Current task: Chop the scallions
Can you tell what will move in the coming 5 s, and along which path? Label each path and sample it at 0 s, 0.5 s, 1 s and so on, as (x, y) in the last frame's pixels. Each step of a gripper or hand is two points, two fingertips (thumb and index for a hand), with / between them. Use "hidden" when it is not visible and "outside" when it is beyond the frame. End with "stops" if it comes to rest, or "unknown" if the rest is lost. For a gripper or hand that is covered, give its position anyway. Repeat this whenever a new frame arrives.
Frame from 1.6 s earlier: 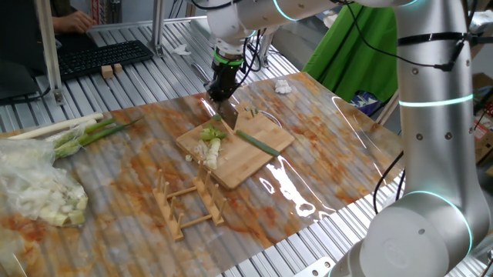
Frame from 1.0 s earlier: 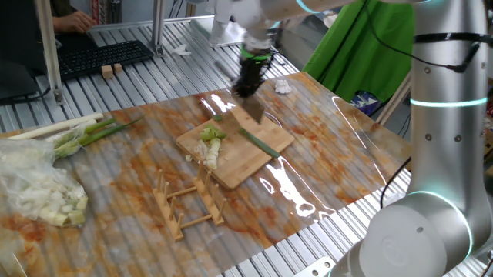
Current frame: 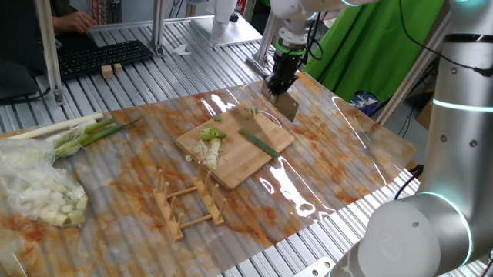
metal cleaver: (279, 98) (273, 101) (270, 103) (270, 101) (266, 96) (265, 95) (264, 94) (263, 92) (261, 93) (260, 100) (259, 107)
human hand: (89, 22)/(96, 25) (89, 22)/(96, 25) (89, 22)/(96, 25) (154, 57)/(159, 67) (219, 102)/(223, 117) (203, 78)/(206, 92) (188, 54)/(189, 67) (173, 31)/(172, 42) (122, 23)/(127, 30) (96, 22)/(98, 30) (96, 23)/(96, 32)
gripper: (273, 102)/(273, 101) (268, 104)/(268, 104) (267, 106)/(267, 105) (266, 104)/(266, 104) (262, 100)/(263, 100) (261, 99)/(261, 99) (258, 98)/(259, 98) (260, 97)/(260, 97) (258, 98)/(259, 98) (257, 104)/(257, 104) (256, 112)/(256, 112)

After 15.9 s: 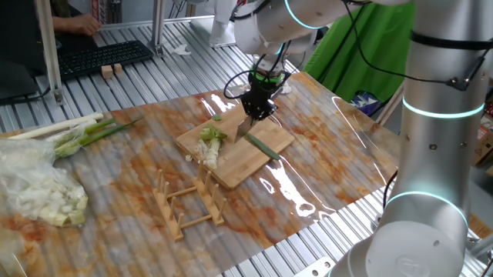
wooden cutting board: (235, 144) (235, 144) (235, 144) (235, 144) (235, 144) (233, 142) (231, 141) (229, 140) (227, 139) (225, 138) (223, 136)
green scallion stalk: (260, 145) (260, 145) (259, 145) (259, 145) (259, 144) (257, 142) (255, 140) (254, 138) (252, 136) (250, 134) (249, 132)
gripper: (253, 123)/(253, 123) (250, 125)/(250, 125) (249, 127)/(250, 127) (250, 125)/(250, 125) (255, 122)/(255, 122) (257, 126)/(257, 126) (252, 130)/(252, 130) (251, 129)/(251, 129) (248, 127)/(248, 127) (243, 124)/(243, 124) (236, 120)/(236, 120)

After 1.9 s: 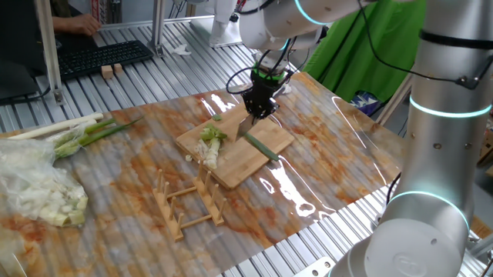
wooden cutting board: (235, 144) (233, 143) (231, 141) (229, 140) (227, 139) (225, 138) (224, 137) (222, 135) (220, 134) (218, 133) (216, 132)
green scallion stalk: (259, 145) (257, 143) (256, 141) (254, 138) (252, 136) (251, 134) (249, 132) (248, 130) (246, 128) (244, 126) (243, 124)
pile of chopped scallion: (211, 146) (210, 146) (209, 145) (208, 145) (207, 145) (206, 144) (204, 144) (203, 143) stops
gripper: (254, 122)/(254, 122) (256, 125)/(257, 125) (252, 131)/(252, 131) (252, 130)/(252, 130) (249, 128)/(249, 128) (245, 125)/(245, 125) (239, 121)/(239, 121) (231, 117)/(231, 117) (224, 113)/(224, 113) (220, 111)/(220, 111) (217, 109)/(217, 109)

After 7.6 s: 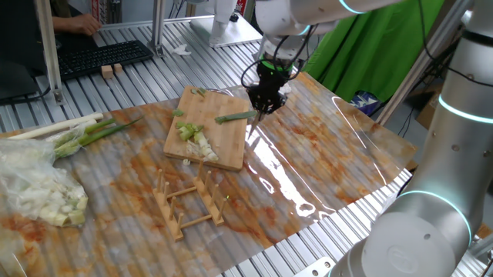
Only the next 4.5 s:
metal cleaver: (260, 110) (257, 110) (255, 110) (252, 112) (247, 111) (244, 110) (241, 110) stops
gripper: (259, 118)/(259, 118) (255, 115)/(256, 115) (253, 115)/(253, 115) (248, 114)/(248, 114) (242, 113)/(243, 113) (240, 114)/(240, 114) (237, 113)/(238, 113) stops

